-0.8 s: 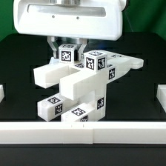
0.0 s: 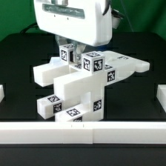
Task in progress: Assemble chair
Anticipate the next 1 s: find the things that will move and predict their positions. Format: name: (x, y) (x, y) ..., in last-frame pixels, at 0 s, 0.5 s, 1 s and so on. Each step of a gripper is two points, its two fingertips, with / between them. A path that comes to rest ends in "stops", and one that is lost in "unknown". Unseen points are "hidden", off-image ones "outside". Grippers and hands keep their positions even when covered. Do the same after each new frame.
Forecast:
gripper: (67, 57)/(74, 61) (68, 58)/(74, 61) (63, 55)/(84, 61)

